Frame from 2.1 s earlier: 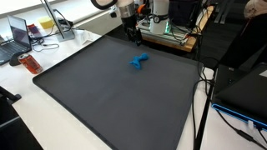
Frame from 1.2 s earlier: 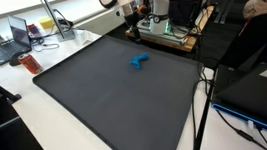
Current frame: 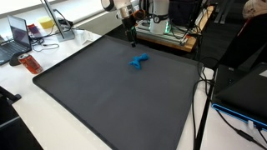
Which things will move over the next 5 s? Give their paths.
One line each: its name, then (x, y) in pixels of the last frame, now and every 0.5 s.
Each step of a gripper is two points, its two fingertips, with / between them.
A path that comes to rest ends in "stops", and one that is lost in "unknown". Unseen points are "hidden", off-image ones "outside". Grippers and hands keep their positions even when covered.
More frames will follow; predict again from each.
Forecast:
gripper: (137, 42)/(135, 47) (140, 43)/(137, 47) (141, 43)/(135, 45) (140, 51)/(133, 54) (142, 54)/(134, 58) (143, 53)/(134, 56) (146, 47)/(135, 52) (145, 34)/(134, 40) (152, 37)/(140, 46) (156, 43)/(144, 52) (158, 48)/(145, 56)

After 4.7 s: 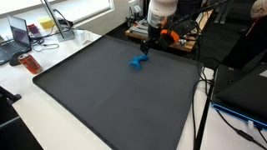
gripper: (158, 45)/(145, 54) (159, 51)/(145, 58) (153, 53)/(138, 60) (144, 52)/(129, 60) (134, 50)/(121, 59) (128, 46)/(118, 56) (121, 44)/(115, 53) (122, 42)/(119, 49) (126, 38)/(125, 43) (127, 44)/(129, 46) (127, 48)/(131, 50)

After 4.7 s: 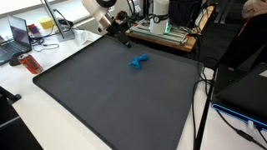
gripper: (127, 45)/(130, 47) (127, 49)/(132, 50) (129, 48)/(135, 47) (130, 49)/(137, 50) (135, 51)/(142, 54) (140, 53)/(146, 58) (143, 48)/(148, 54) (147, 39)/(152, 46) (149, 29)/(156, 37) (141, 28)/(148, 37) (132, 18)/(140, 26)

